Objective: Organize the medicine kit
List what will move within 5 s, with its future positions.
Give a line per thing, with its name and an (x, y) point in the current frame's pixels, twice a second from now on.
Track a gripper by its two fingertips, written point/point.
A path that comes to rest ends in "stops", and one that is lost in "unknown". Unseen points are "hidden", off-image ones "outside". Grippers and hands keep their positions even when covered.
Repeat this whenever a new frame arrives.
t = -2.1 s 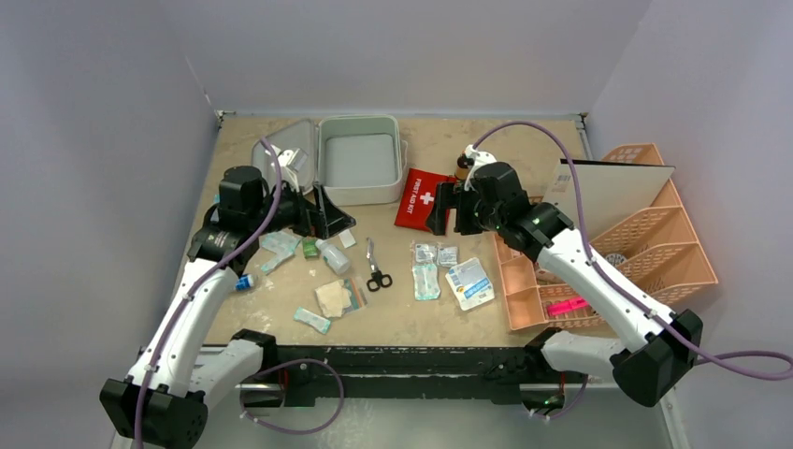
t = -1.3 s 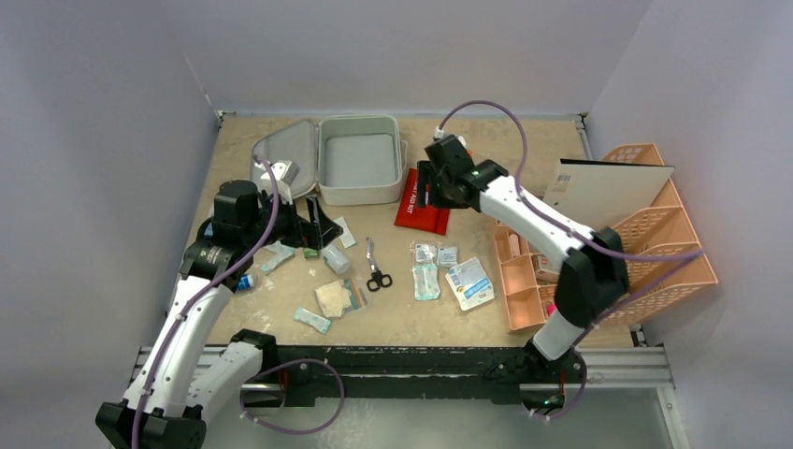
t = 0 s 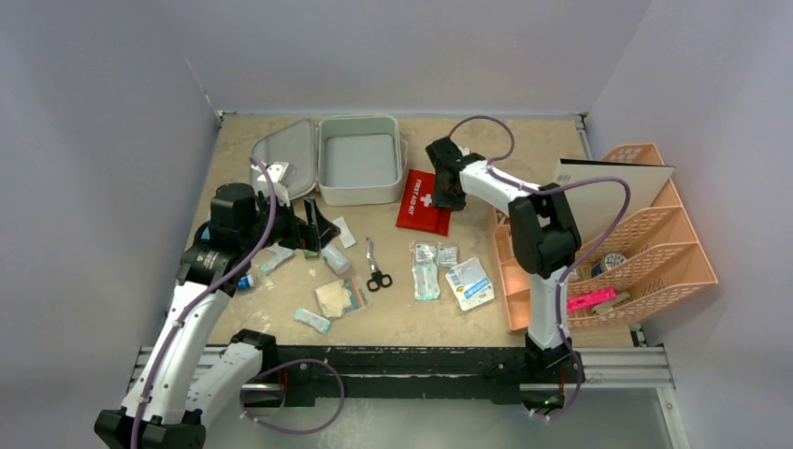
red first aid pouch: (425, 202) (424, 202) (427, 196) (436, 197) (439, 221) (440, 230) (439, 233) stops
robot's left gripper: (308, 222)/(339, 229) (305, 222)/(336, 228) (315, 226)/(340, 226) (337, 213)/(357, 209) (327, 234)/(350, 229) (293, 283)/(319, 264) (295, 320)/(311, 299) (300, 324)/(312, 304) (304, 323)/(311, 307) stops
robot's right gripper: (440, 208)/(451, 209) (443, 209)/(449, 209) (450, 191)/(450, 191) (456, 197)/(456, 197) (460, 218)/(461, 218) (462, 226)/(462, 226) (461, 230)/(461, 230) (460, 232)/(460, 232) stops

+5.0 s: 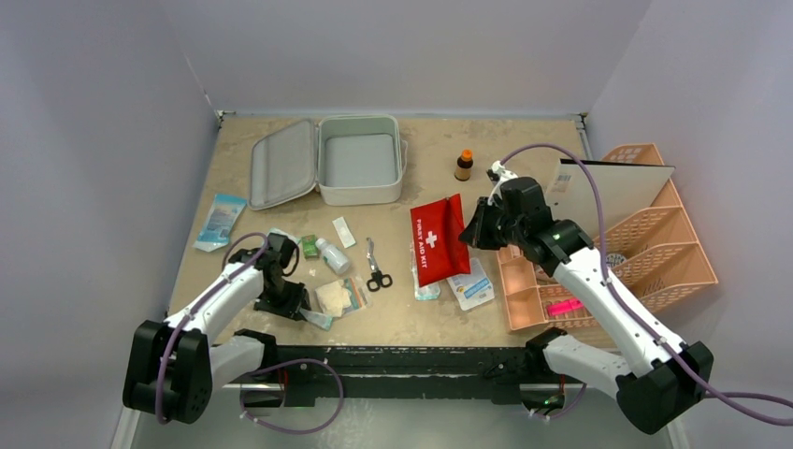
red first aid pouch: (440, 239) (441, 239) (424, 248) (399, 252) (389, 248) (390, 243) (390, 239) (384, 237) (380, 239) stops
small teal bandage packet: (315, 318) (317, 310) (334, 267) (370, 242) (390, 233) (391, 233) (390, 234) (390, 234) (389, 238) stops
robot's left gripper: (305, 318)/(308, 310) (307, 306)/(308, 304) (326, 256)/(327, 256) (368, 224)/(368, 224) (390, 221)/(391, 221) (385, 225)/(386, 225) (392, 221)/(393, 221) (395, 220)/(398, 218) (383, 225)/(393, 218) (371, 226)/(383, 222) (369, 224)/(383, 219)
robot's right gripper: (461, 236)/(461, 236) (462, 236)/(462, 236) (444, 241)/(444, 241) (413, 246)/(414, 246) (403, 240)/(404, 240) (400, 237)/(400, 237) (396, 234)/(396, 234) (393, 233)/(393, 232) (394, 234)/(394, 234) (388, 236)/(389, 236) (388, 236)/(388, 236)

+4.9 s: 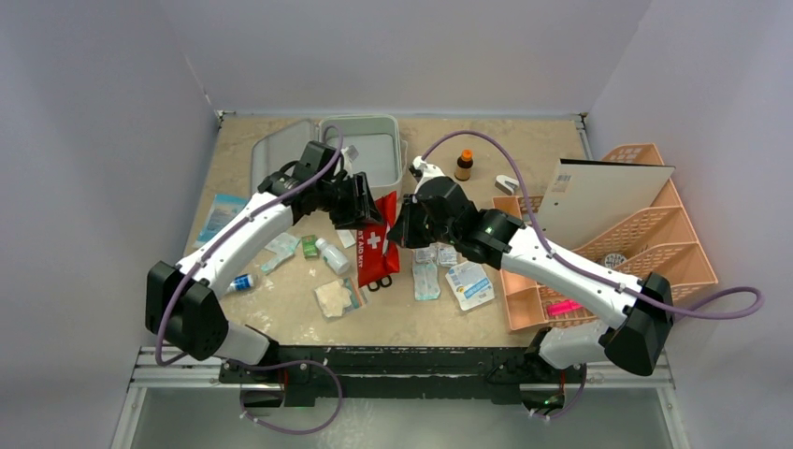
red first aid pouch: (377, 241) (375, 242) (372, 245) (368, 248) (365, 249) (364, 250) (363, 251) (365, 253) (367, 255) (385, 251) (411, 244)
small teal bandage packet: (385, 239) (383, 243) (381, 246) (379, 248) (377, 250) (376, 250) (377, 250) (380, 254) (384, 259) (402, 260) (427, 260)
robot's left gripper: (369, 225)/(383, 221) (376, 222)/(392, 217) (375, 231)/(388, 227) (368, 236)/(383, 233) (364, 232)/(379, 229) (362, 222)/(379, 219) (366, 225)/(370, 224) (359, 230)/(360, 230) (356, 236)/(357, 236) (369, 239)/(370, 239) (371, 227)/(378, 226)
robot's right gripper: (388, 236)/(388, 236) (387, 237)/(387, 237) (387, 238)/(387, 238) (386, 245)/(387, 245) (380, 245)/(380, 245) (376, 247)/(376, 247) (380, 247)/(381, 247) (382, 247)/(383, 247) (395, 245)/(395, 245) (397, 238)/(397, 238) (426, 233)/(426, 233)

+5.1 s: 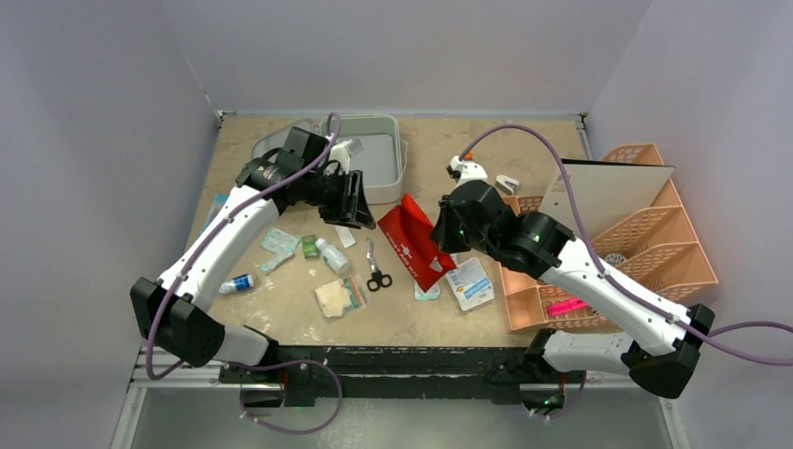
robot's left gripper: (364, 225)/(375, 224) (311, 231)/(332, 229) (277, 234)/(297, 229) (282, 249)/(300, 247) (283, 257)/(298, 255) (288, 257)/(290, 257) (292, 248)/(293, 247) (279, 251)/(289, 250) (267, 245)/(285, 244) (275, 258)/(294, 261) (270, 261)/(285, 265)
robot's right gripper: (432, 234)/(432, 234) (435, 233)/(435, 233) (435, 236)/(435, 236) (437, 238)/(437, 238) (436, 239)/(436, 239) (437, 239)/(437, 239) (439, 241)/(439, 241) (438, 242)/(438, 242) (440, 242)/(440, 242) (445, 241)/(445, 241) (447, 240)/(447, 240)

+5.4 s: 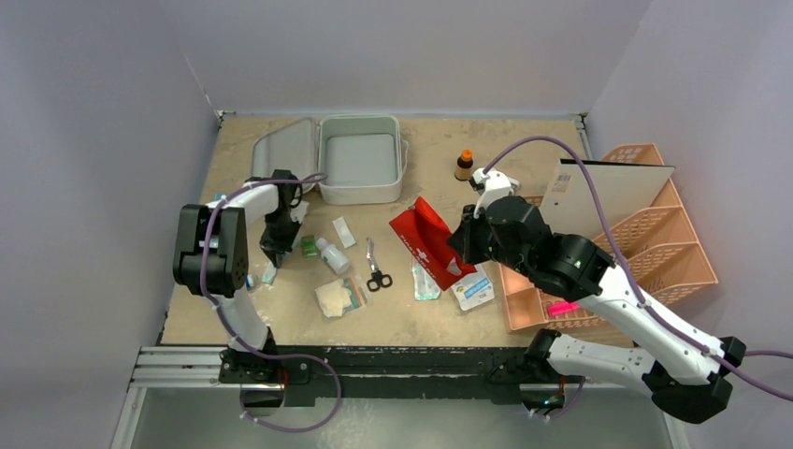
red first aid pouch: (432, 244) (426, 246) (420, 247) (418, 244) (420, 242) (423, 241) (425, 242) (423, 244) (420, 245) (410, 240) (390, 230)
small teal bandage packet: (450, 262) (443, 264) (436, 265) (435, 262) (437, 260) (441, 259) (442, 259) (441, 261) (437, 263) (424, 258) (403, 249)
narrow teal sachet: (271, 268) (284, 241) (295, 221) (296, 244) (296, 253) (296, 254) (296, 254) (294, 253) (300, 249) (321, 243) (349, 244)
robot's left gripper: (278, 265)/(280, 265) (285, 243)/(286, 244) (295, 206)/(297, 206) (274, 235)/(282, 237) (290, 243)/(300, 242) (294, 253)/(302, 251) (295, 258)/(304, 256) (300, 258)/(301, 258) (303, 247)/(304, 247) (323, 226)/(324, 225) (330, 207)/(331, 206)
robot's right gripper: (449, 239)/(449, 239) (445, 239)/(445, 239) (430, 241)/(431, 241) (428, 239)/(428, 239) (436, 236)/(436, 236) (440, 236)/(440, 236) (440, 236)/(440, 236) (440, 237)/(440, 237) (436, 240)/(436, 240) (421, 231)/(421, 231) (400, 222)/(401, 222)

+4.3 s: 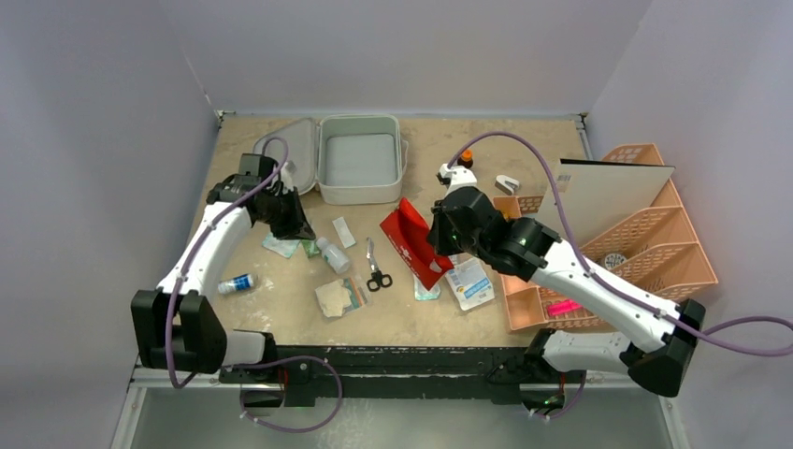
red first aid pouch: (416, 243) (397, 233) (403, 225) (420, 222) (427, 222) (429, 222) (425, 224) (410, 229) (396, 234) (384, 235) (381, 231)
small teal bandage packet: (431, 262) (410, 252) (415, 245) (432, 244) (440, 244) (443, 244) (438, 246) (423, 249) (408, 252) (394, 253) hidden
narrow teal sachet: (311, 243) (339, 244) (351, 244) stops
wide teal gauze packet: (280, 242) (280, 242) (280, 242) (281, 242) (282, 243) (284, 244) (291, 239) (309, 224) (328, 209) (349, 200) (370, 212)
robot's left gripper: (314, 235)/(315, 235) (335, 205)/(336, 204) (314, 219)/(322, 216) (284, 231)/(296, 222) (276, 244)/(285, 234) (276, 254)/(282, 247) (279, 250)/(280, 250) (284, 239)/(285, 238) (318, 209)/(318, 208) (352, 203)/(353, 203) (381, 213)/(382, 212)
robot's right gripper: (428, 237)/(428, 237) (405, 224)/(405, 224) (412, 219)/(413, 219) (433, 223)/(433, 223) (441, 220)/(441, 220) (443, 220)/(443, 220) (443, 220)/(443, 220) (439, 222)/(440, 222) (412, 228)/(412, 228) (395, 227)/(395, 227) (390, 223)/(390, 223)

